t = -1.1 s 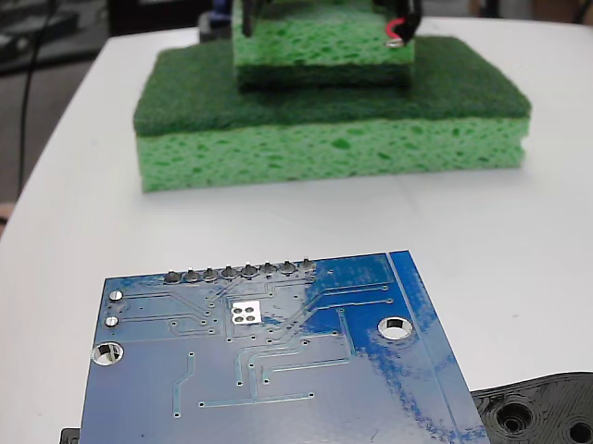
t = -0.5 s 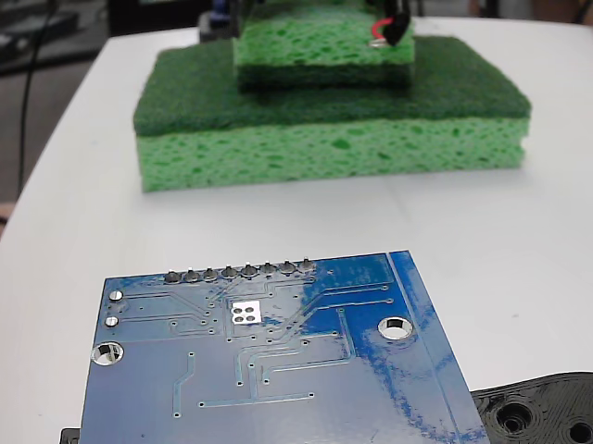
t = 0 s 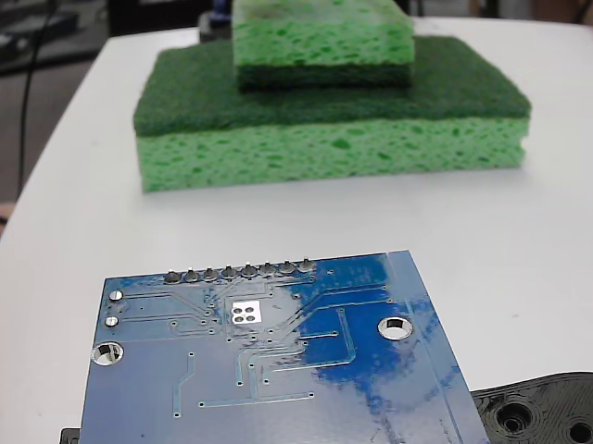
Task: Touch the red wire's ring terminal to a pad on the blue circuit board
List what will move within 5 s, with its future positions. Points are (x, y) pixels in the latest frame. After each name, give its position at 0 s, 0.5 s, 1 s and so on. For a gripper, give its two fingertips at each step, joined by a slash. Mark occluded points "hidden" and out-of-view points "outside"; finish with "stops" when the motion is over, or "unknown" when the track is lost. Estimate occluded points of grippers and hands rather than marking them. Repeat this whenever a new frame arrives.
red wire with ring terminal: hidden hidden hidden hidden (259, 132) (245, 205) (241, 226) (240, 240) (249, 235) (253, 250) (251, 223)
black gripper: outside outside outside outside (38, 141)/(287, 95) (32, 205)/(271, 151) (35, 214)/(269, 170) (38, 219)/(270, 184) (41, 213)/(278, 183) (46, 225)/(280, 195) (37, 204)/(277, 173)

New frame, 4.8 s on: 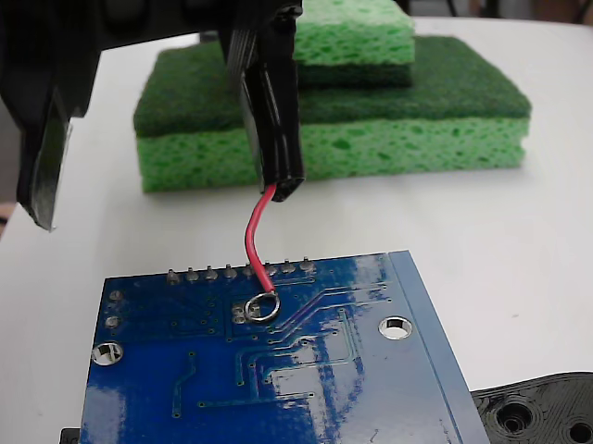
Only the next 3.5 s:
red wire with ring terminal: (258, 253) (240, 178) hidden hidden (375, 31) stops
black gripper: (48, 229)/(281, 199) (21, 166)/(271, 135) outside outside (233, 40)/(389, 43) stops

